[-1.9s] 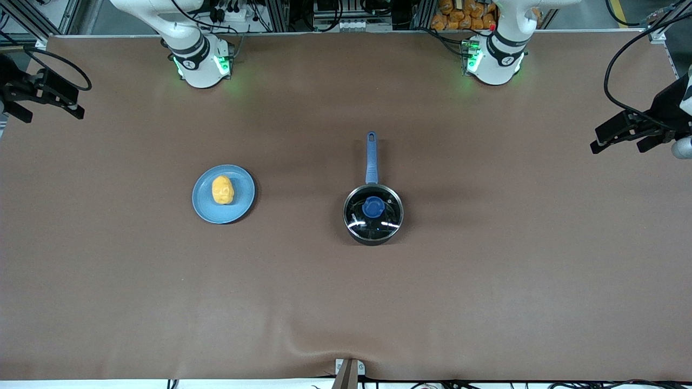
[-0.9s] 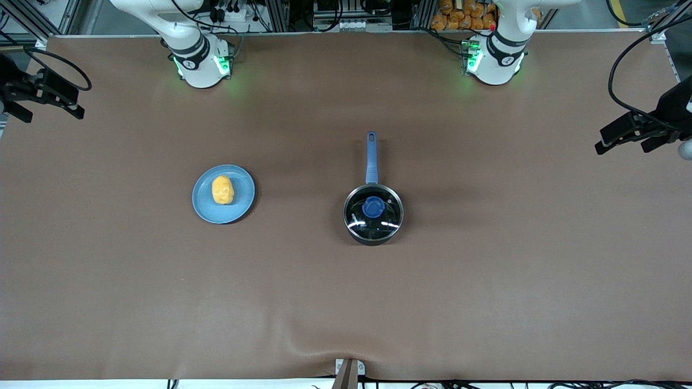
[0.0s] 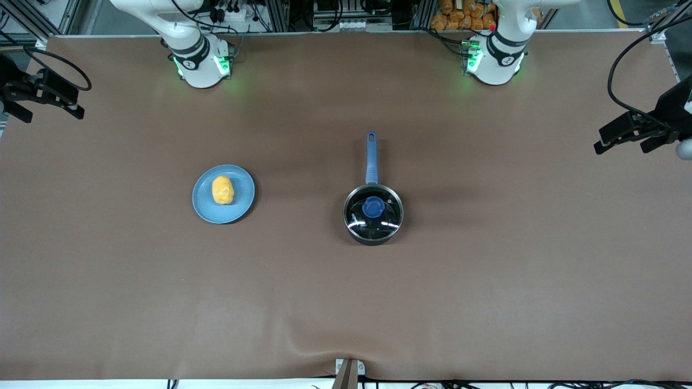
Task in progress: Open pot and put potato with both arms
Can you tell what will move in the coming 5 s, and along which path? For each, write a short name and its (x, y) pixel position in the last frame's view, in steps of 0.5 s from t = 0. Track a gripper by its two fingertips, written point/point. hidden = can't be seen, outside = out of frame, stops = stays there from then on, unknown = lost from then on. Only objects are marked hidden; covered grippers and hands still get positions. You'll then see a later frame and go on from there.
robot's left gripper: (598, 151)/(641, 149) (598, 150)/(641, 150) (594, 150)/(637, 150) (593, 150)/(637, 150) (554, 153)/(597, 155) (453, 172)/(491, 172) (392, 184)/(426, 182) (359, 199)/(391, 194) (358, 205)/(389, 200) stops

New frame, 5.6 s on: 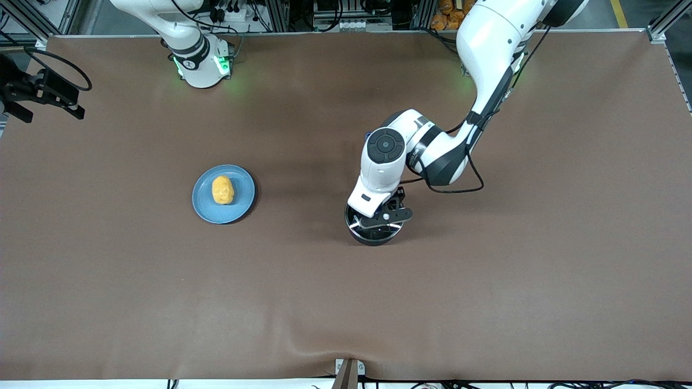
glass lid with blue knob: (373, 212) (375, 215) (404, 218) (470, 211) (498, 210) (515, 210) (495, 214) (486, 216) stops
yellow potato: (223, 190) (223, 190) (223, 190) (223, 190) (223, 190) (223, 190) (223, 190) (223, 190) (224, 190) (247, 193) (285, 199)
robot's left gripper: (363, 211)/(386, 207) (364, 213)/(385, 209) (391, 216)/(414, 208) (461, 209)/(485, 203) (517, 193)/(541, 190) (508, 209)/(529, 207) (487, 212)/(507, 210) (481, 214)/(500, 213) (479, 215)/(505, 213) (508, 206)/(541, 203) (552, 166)/(594, 161)
robot's right gripper: (33, 118)/(81, 115) (33, 118)/(81, 115) (38, 122)/(85, 119) (80, 163)/(120, 160) (114, 195)/(150, 192) (163, 203)/(193, 200) (193, 200)/(221, 196) (203, 194)/(231, 189) (210, 194)/(231, 189) (215, 193)/(232, 190) (245, 199)/(265, 197)

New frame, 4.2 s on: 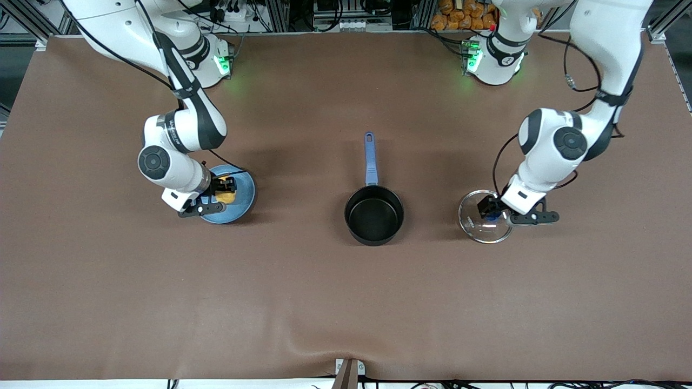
yellow potato: (225, 190) (263, 196) (301, 201) (352, 210) (374, 210) stops
robot's left gripper: (484, 216)/(512, 214) (529, 187)/(567, 183) (557, 162)/(600, 158) (554, 164)/(597, 160) (573, 161)/(614, 159) (571, 145)/(614, 145) stops
robot's right gripper: (214, 193)/(230, 190) (216, 196)/(234, 193) (280, 203)/(301, 200) (342, 212)/(362, 210) (364, 212)/(383, 210) (368, 210)/(385, 208) (369, 212)/(386, 210) (363, 211)/(391, 207) (354, 209)/(388, 206) (270, 231)/(307, 233) (160, 205)/(202, 210)

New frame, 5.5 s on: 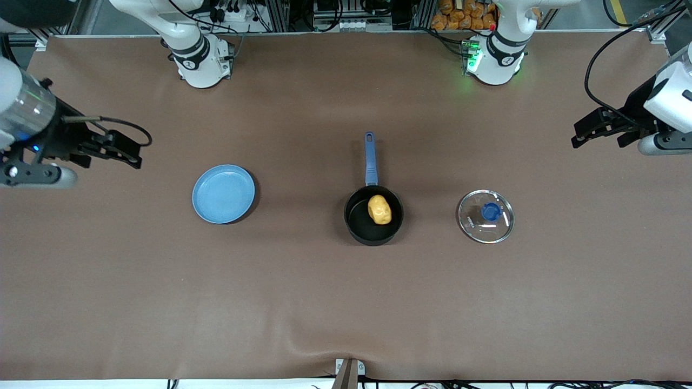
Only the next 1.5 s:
robot's right gripper: (93, 164)/(139, 164) (67, 130)/(115, 130) (44, 132)/(93, 129) (38, 135)/(87, 132)

